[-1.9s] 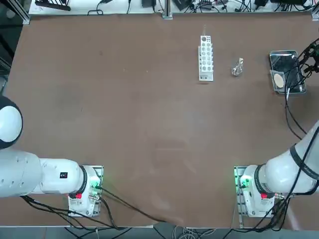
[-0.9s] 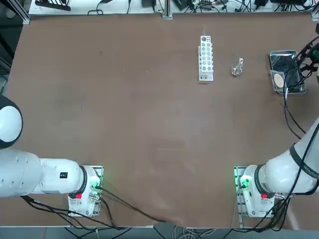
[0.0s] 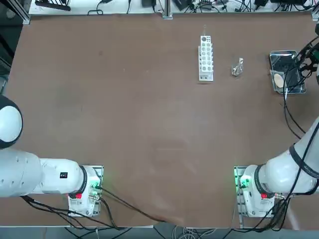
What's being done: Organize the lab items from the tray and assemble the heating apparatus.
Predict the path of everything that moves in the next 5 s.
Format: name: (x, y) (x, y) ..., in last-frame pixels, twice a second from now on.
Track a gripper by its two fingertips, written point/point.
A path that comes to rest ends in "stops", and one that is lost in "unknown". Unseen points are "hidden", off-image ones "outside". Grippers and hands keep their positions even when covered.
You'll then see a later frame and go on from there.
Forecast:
black wire tripod stand: (300, 76) (300, 76) (300, 76) (300, 75) (301, 74) (302, 67) (300, 46) (283, 41) (264, 46) (252, 51) (248, 57)
right gripper: (297, 63)/(301, 71) (298, 64)/(300, 70) (299, 66)/(300, 68) (299, 64)/(300, 67) (300, 63)/(301, 65) (300, 55)/(302, 57) (297, 33)/(299, 35) (281, 28)/(283, 30) (260, 33)/(263, 35) (248, 38)/(250, 41) (244, 46)/(246, 48)

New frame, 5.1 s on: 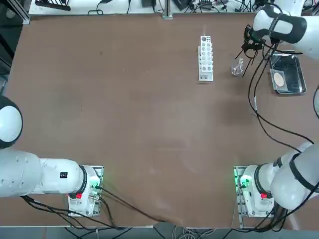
black wire tripod stand: (247, 58) (245, 60) (243, 61) (241, 62) (240, 62) (239, 62) stops
right gripper: (243, 47)/(245, 50) (241, 49)/(243, 52) (238, 51)/(241, 53) (237, 52)/(240, 55) (236, 52)/(240, 55) (236, 52)/(240, 56) (234, 50)/(241, 56) (235, 43)/(245, 53) (244, 39)/(256, 49) (262, 51)/(275, 58) (275, 65)/(287, 69)

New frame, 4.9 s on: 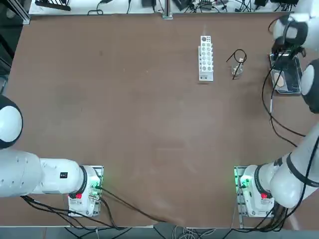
right gripper: (275, 61)/(288, 66) (275, 76)/(287, 80) (273, 80)/(285, 83) (272, 83)/(283, 86) (271, 84)/(282, 87) (271, 85)/(281, 88) (271, 85)/(281, 89) (271, 85)/(280, 89) (272, 86)/(279, 88) (273, 87)/(278, 88) (274, 87)/(276, 88)

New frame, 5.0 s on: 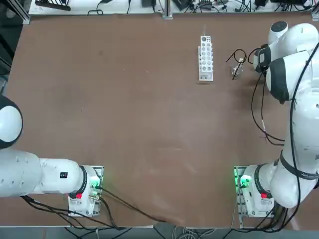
right gripper: (274, 87)/(276, 88) (274, 86)/(276, 87) (274, 85)/(276, 86) (274, 82)/(276, 83) (276, 74)/(278, 75) (281, 58)/(283, 59) (281, 40)/(283, 41) (271, 31)/(272, 32) (256, 30)/(257, 32) (242, 29)/(241, 31) (239, 32)/(238, 34)

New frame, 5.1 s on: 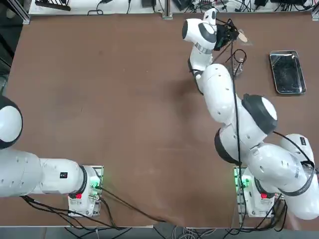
wire gauze with beige centre: (242, 37) (240, 45) (240, 51) (241, 53) (242, 54) (241, 55) stops
right gripper: (238, 33)/(237, 35) (237, 41)/(236, 43) (237, 47)/(236, 49) (238, 49)/(237, 51) (239, 51)/(237, 53) (238, 52)/(237, 54) (239, 53)/(237, 55) (240, 52)/(238, 55) (241, 51)/(238, 56) (241, 50)/(235, 60) (241, 49)/(232, 61)

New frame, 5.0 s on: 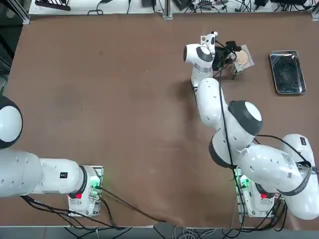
right gripper: (241, 49)/(232, 61) (237, 49)/(229, 62) (237, 46)/(227, 59) (243, 34)/(231, 49) (254, 19)/(240, 35) (269, 12)/(253, 27) outside outside outside outside outside

